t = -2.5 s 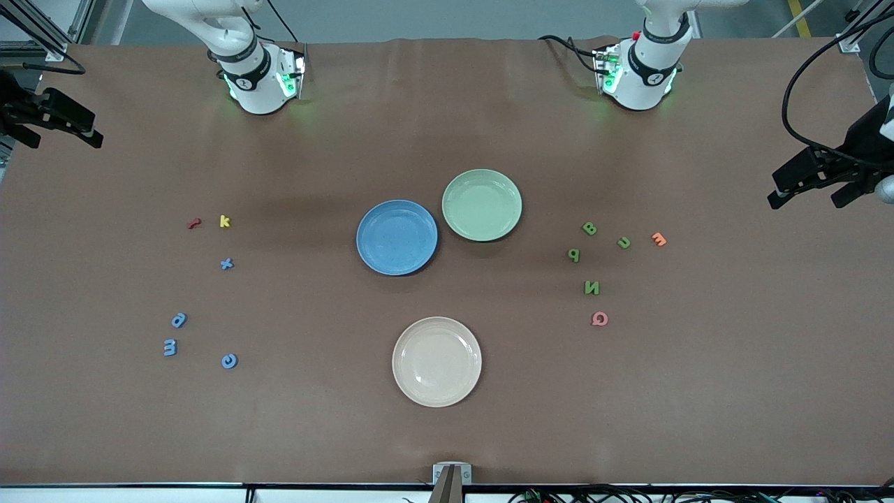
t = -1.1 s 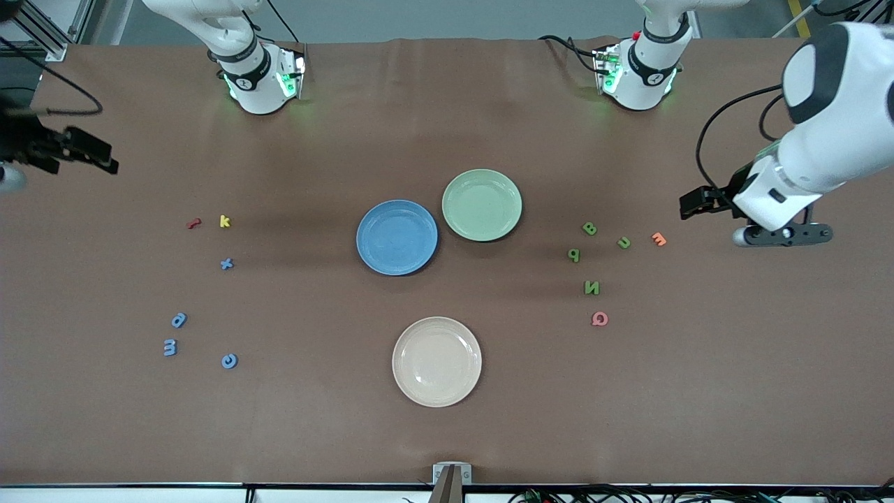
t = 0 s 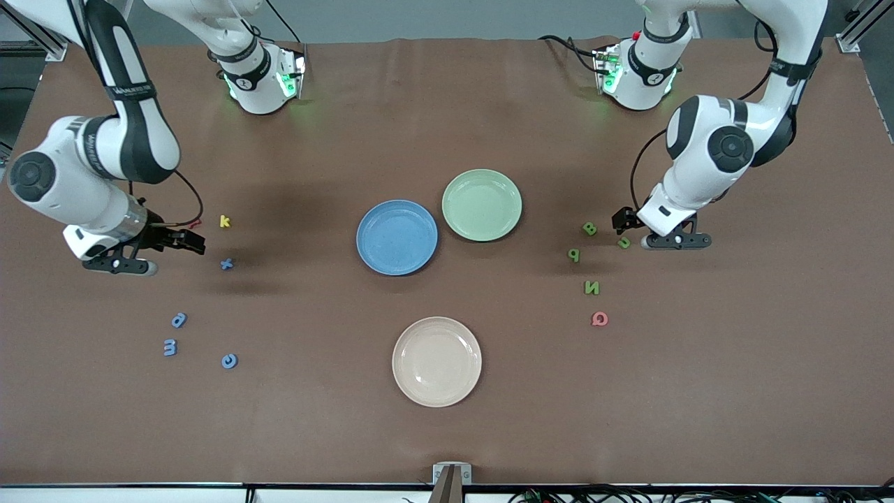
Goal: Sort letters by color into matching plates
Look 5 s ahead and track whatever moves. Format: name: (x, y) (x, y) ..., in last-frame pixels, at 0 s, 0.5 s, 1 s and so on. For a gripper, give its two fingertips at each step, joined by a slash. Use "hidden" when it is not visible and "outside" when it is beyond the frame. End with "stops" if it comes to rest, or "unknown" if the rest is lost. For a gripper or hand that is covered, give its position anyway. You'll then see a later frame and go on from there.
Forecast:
blue letter x: (226, 263) (226, 263) hidden hidden hidden hidden hidden hidden (383, 227) stops
robot's left gripper: (619, 232)/(657, 232) (614, 239)/(650, 240) (611, 244)/(640, 246) (613, 244)/(635, 245) (617, 245)/(629, 245) (618, 246)/(630, 246) (610, 232)/(623, 232) (535, 212)/(547, 210) (496, 196)/(508, 193) (484, 189)/(495, 187) (486, 196)/(497, 192)
robot's right gripper: (164, 248)/(202, 250) (193, 262)/(226, 264) (209, 267)/(235, 268) (211, 265)/(236, 267) (218, 265)/(239, 266) (223, 266)/(234, 266) (254, 263)/(265, 265) (340, 236)/(351, 241) (368, 219)/(383, 227) (324, 235)/(357, 247) (218, 277)/(248, 281)

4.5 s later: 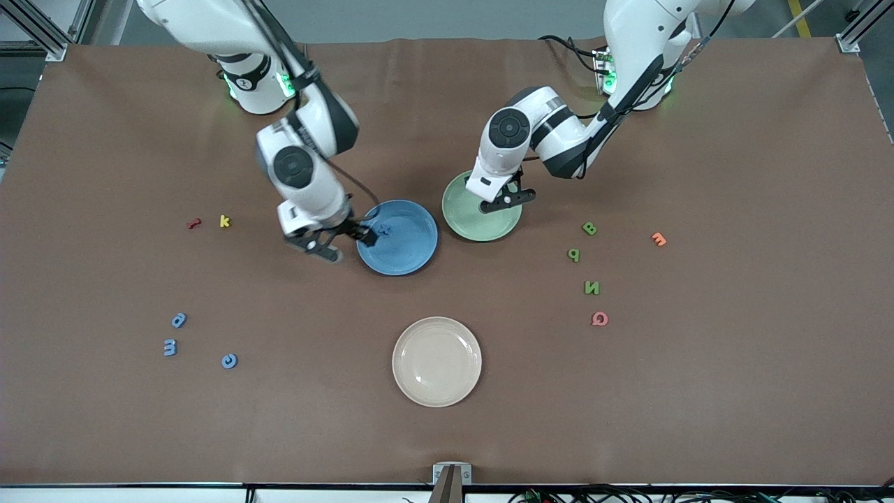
robot's left gripper: (484, 189)/(495, 186) (486, 195)/(497, 192) (484, 211)/(514, 202) (529, 230)/(563, 224) (573, 234)/(608, 231) (577, 233)/(610, 232) (571, 226)/(603, 227) (576, 229)/(605, 231) (580, 232)/(601, 233) stops
robot's right gripper: (332, 231)/(365, 244) (222, 275)/(254, 280) (185, 304)/(208, 305) (169, 315)/(192, 315) (167, 316)/(189, 315) (169, 320)/(191, 318) (174, 321)/(186, 320) (182, 318)/(194, 317) (236, 283)/(249, 285) (349, 219)/(360, 225) (370, 209)/(381, 215)

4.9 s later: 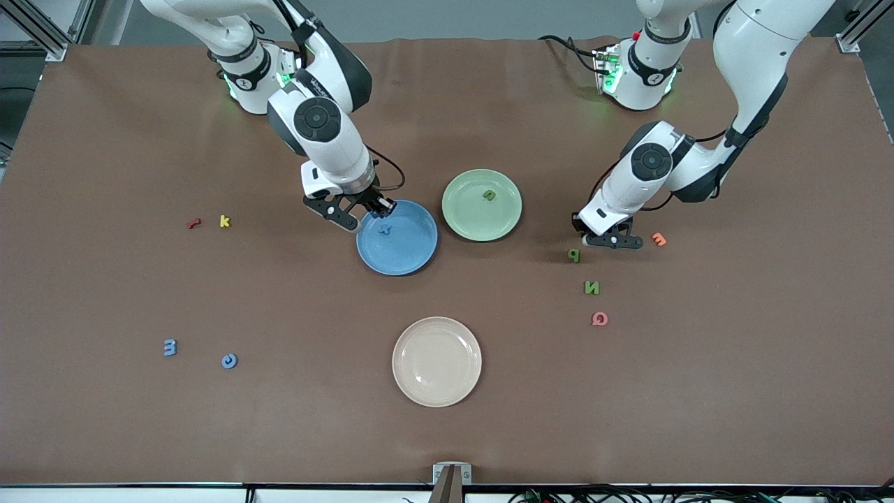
robot's left gripper: (583, 234)/(594, 235) (578, 233)/(603, 234) (575, 226)/(599, 227) (580, 225)/(593, 225) (582, 224)/(590, 224) (567, 224)/(576, 223) (521, 213)/(530, 210) (498, 205)/(507, 203) (500, 211)/(509, 209) (494, 216)/(515, 209) (524, 239)/(558, 230)
robot's right gripper: (372, 207)/(382, 213) (368, 223)/(379, 230) (331, 236)/(361, 252) (254, 285)/(277, 292) (222, 324)/(246, 328) (223, 344)/(247, 347) (221, 357)/(245, 359) (215, 361)/(239, 362) (219, 363)/(233, 364) (276, 323)/(289, 328) (363, 239)/(374, 246)

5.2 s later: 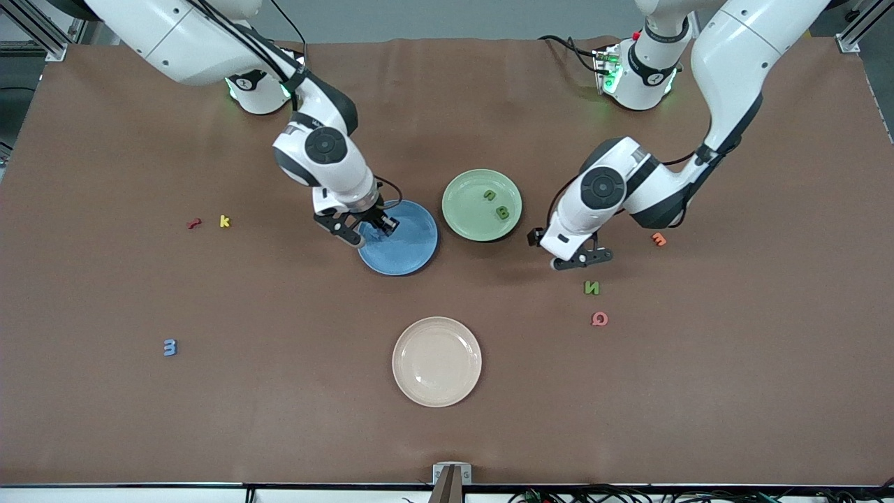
robot's left gripper: (539, 243)/(574, 237) (561, 257)/(596, 254) (556, 255)/(589, 254) (562, 256)/(587, 256) (567, 259)/(583, 259) (571, 260)/(581, 260) (568, 259)/(577, 259) (532, 242)/(541, 240) (483, 212)/(492, 209) (468, 215)/(477, 213) (461, 220)/(480, 214)
robot's right gripper: (378, 225)/(389, 232) (356, 227)/(386, 243) (257, 276)/(293, 285) (172, 313)/(193, 312) (146, 338)/(168, 335) (162, 347)/(183, 344) (161, 349)/(182, 345) (167, 349)/(181, 347) (175, 347)/(185, 346) (260, 309)/(269, 312) (354, 253)/(363, 258)

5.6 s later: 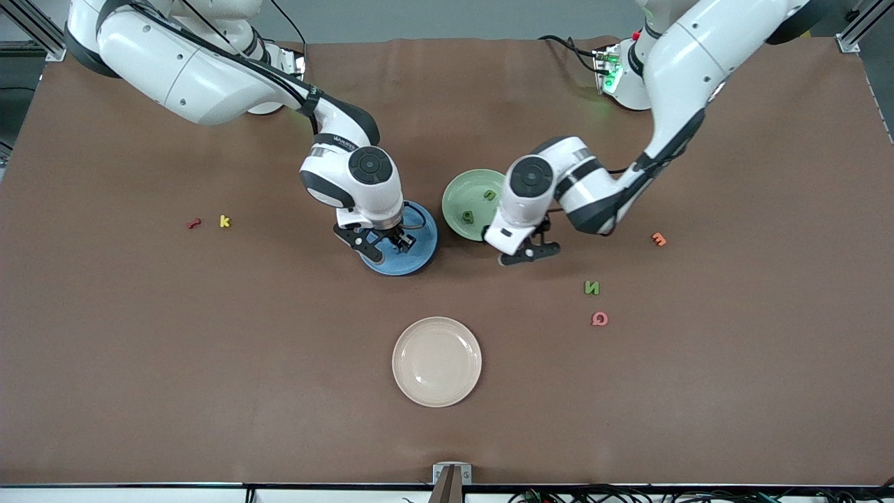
robot's left gripper: (494, 241)/(529, 233) (538, 257)/(574, 250) (570, 274)/(606, 269) (575, 280)/(610, 277) (579, 287)/(611, 284) (582, 291)/(605, 289) (587, 293)/(599, 292) (586, 291)/(599, 289) (571, 255)/(584, 252) (510, 216)/(523, 212) (492, 199)/(504, 196)
robot's right gripper: (383, 236)/(400, 248) (364, 246)/(394, 265) (304, 264)/(340, 281) (266, 275)/(306, 285) (185, 274)/(229, 277) (136, 232)/(186, 230) (128, 217)/(179, 215) (126, 209)/(175, 210) (115, 198)/(165, 200) stops

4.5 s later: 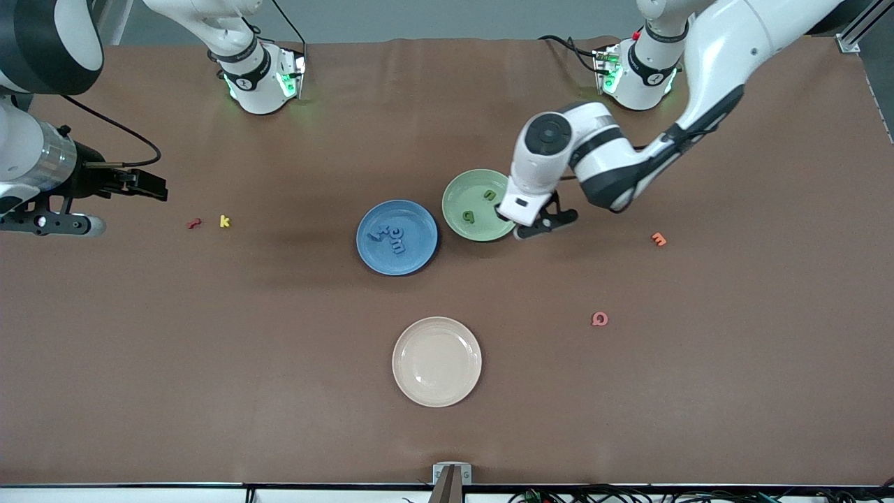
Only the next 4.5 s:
robot's left gripper: (514, 219)/(527, 215) (493, 200)/(505, 196) (486, 202)/(506, 195) (494, 219)/(528, 208) (550, 240)/(588, 231) (566, 249)/(605, 241) (591, 255)/(629, 255) (659, 257)/(700, 257) (735, 244)/(782, 242) (801, 210)/(858, 204)
robot's right gripper: (113, 193)/(164, 195) (110, 193)/(161, 196) (102, 192)/(154, 195) (79, 189)/(134, 192) (80, 170)/(135, 174) (59, 137)/(118, 141) (58, 141)/(113, 145) (57, 144)/(113, 147) (52, 131)/(109, 134) (51, 134)/(107, 137)

